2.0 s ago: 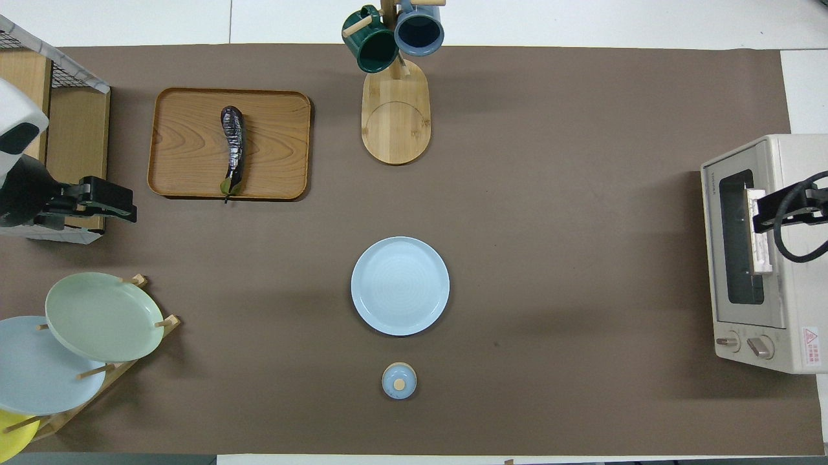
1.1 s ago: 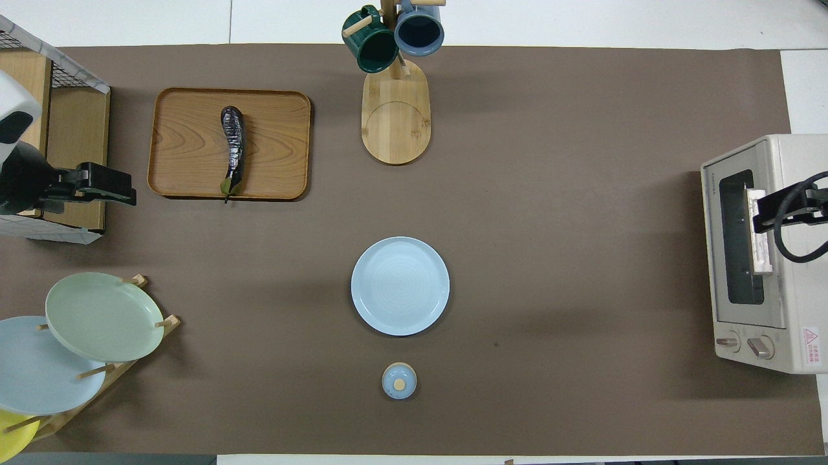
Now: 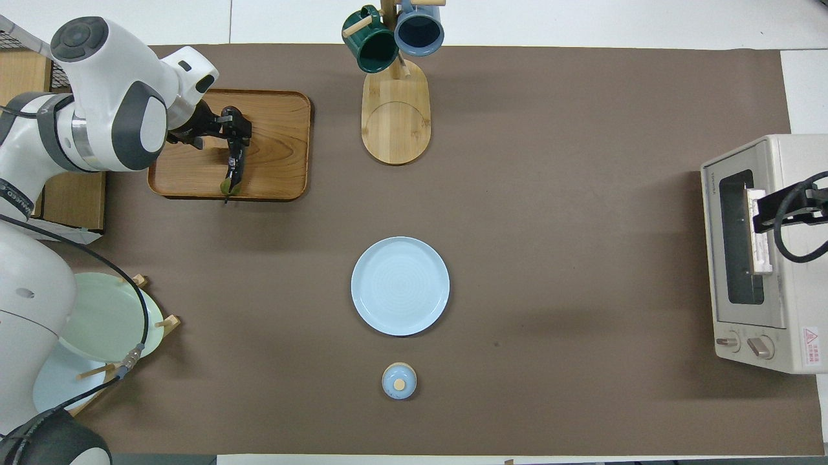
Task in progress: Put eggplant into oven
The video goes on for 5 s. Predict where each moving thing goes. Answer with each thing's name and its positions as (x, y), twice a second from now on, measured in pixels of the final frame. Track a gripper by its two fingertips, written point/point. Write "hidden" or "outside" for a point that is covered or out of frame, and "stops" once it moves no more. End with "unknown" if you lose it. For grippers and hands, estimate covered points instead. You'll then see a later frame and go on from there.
dark purple eggplant: (233, 151) (233, 151) (233, 151) (233, 151) (245, 150) (368, 240) hidden (411, 305) (400, 294) stops
robot's left gripper: (244, 138)/(201, 141) (255, 141)/(216, 144) (251, 146)/(224, 147) (244, 147)/(230, 147) (254, 143)/(239, 145) (378, 226)/(362, 229) (421, 308)/(407, 309) (415, 300)/(400, 301) (413, 285)/(381, 288) (360, 231)/(309, 239) (207, 180)/(147, 189)
robot's right gripper: outside/(760, 225) outside/(760, 225) outside/(760, 225) outside/(760, 225) outside/(760, 225) outside/(754, 224) (762, 227)/(736, 227) (756, 240)/(756, 240) (758, 238)/(758, 238) (763, 239)/(763, 239) (757, 239)/(756, 239)

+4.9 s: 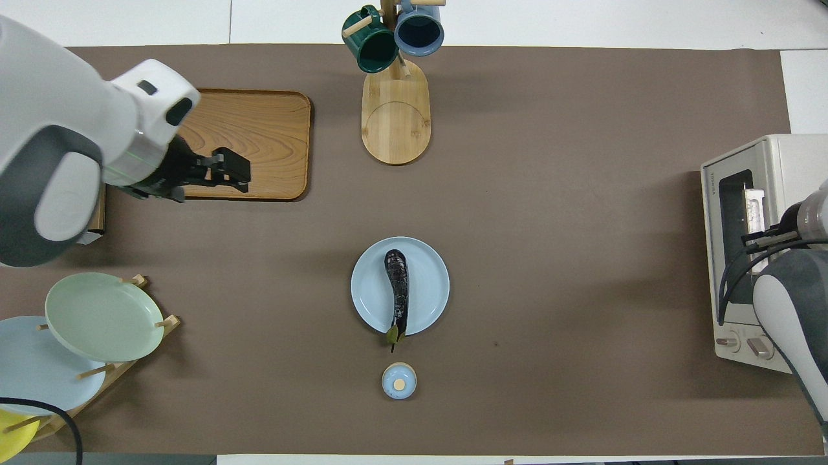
dark purple eggplant: (397, 294) (397, 294) (397, 294) (397, 294) (397, 294) (397, 294) (397, 294) (397, 294) (397, 294) (412, 292) (445, 284)
light blue plate: (400, 285) (400, 285) (400, 285) (400, 285) (400, 285) (400, 285) (400, 285) (400, 285) (400, 285) (413, 283) (447, 275)
toaster oven door: (744, 235) (711, 235) (681, 240) (672, 243) stops
robot's left gripper: (248, 183)/(190, 193) (124, 195)/(60, 198) (119, 204)/(52, 209) (118, 221)/(49, 226) (111, 211)/(42, 216) (110, 202)/(40, 208) (114, 205)/(45, 211) (113, 212)/(43, 217) stops
robot's right gripper: (763, 239)/(763, 240) (700, 235)/(700, 235) (636, 231)/(635, 231) (616, 235)/(615, 236) (558, 232)/(555, 233) (423, 244)/(408, 244) (339, 274)/(321, 274) (351, 283)/(329, 284) (359, 287)/(340, 288) (363, 287)/(362, 287) (404, 272)/(403, 272)

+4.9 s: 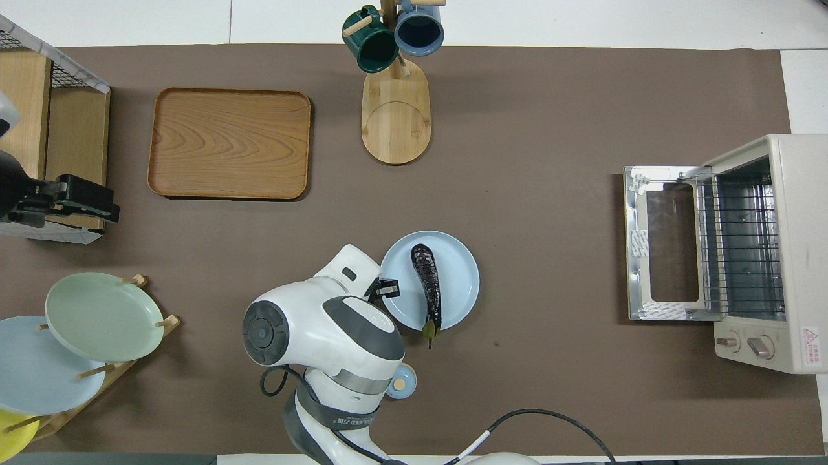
dark purple eggplant: (428, 291) (542, 245) hidden hidden hidden hidden hidden (748, 238) (748, 238) (748, 238) hidden
light blue plate: (430, 280) (556, 240) (671, 234) hidden hidden hidden hidden (750, 239) (750, 239) (750, 239) hidden
toaster oven door: (671, 243) (671, 243) (671, 243) (671, 243) (671, 243) (671, 243) (671, 243) (671, 243) (671, 243) (682, 241) (705, 238)
robot's right gripper: (393, 278)/(393, 278) (501, 238)/(500, 239) (616, 233)/(615, 233) (666, 238)/(665, 238) (700, 239)/(699, 239) (706, 237)/(684, 240) (648, 228)/(648, 228) (610, 252)/(609, 252) (612, 252)/(612, 252) (621, 246)/(621, 246) (684, 216)/(683, 217)

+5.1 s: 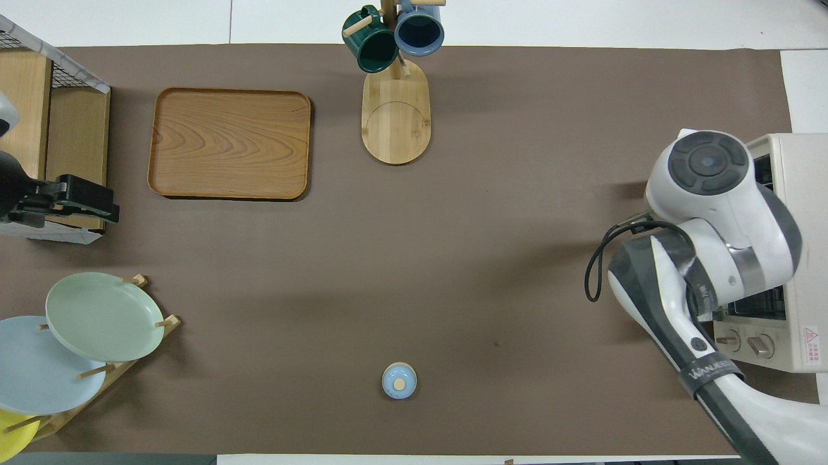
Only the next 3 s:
toaster oven door: (705, 238) (744, 235) stops
robot's right gripper: (696, 215)/(695, 215) (750, 215)/(750, 216) (798, 198)/(798, 198) (801, 189)/(763, 198) (808, 197)/(736, 210) (817, 204)/(745, 215) (824, 206)/(752, 215)

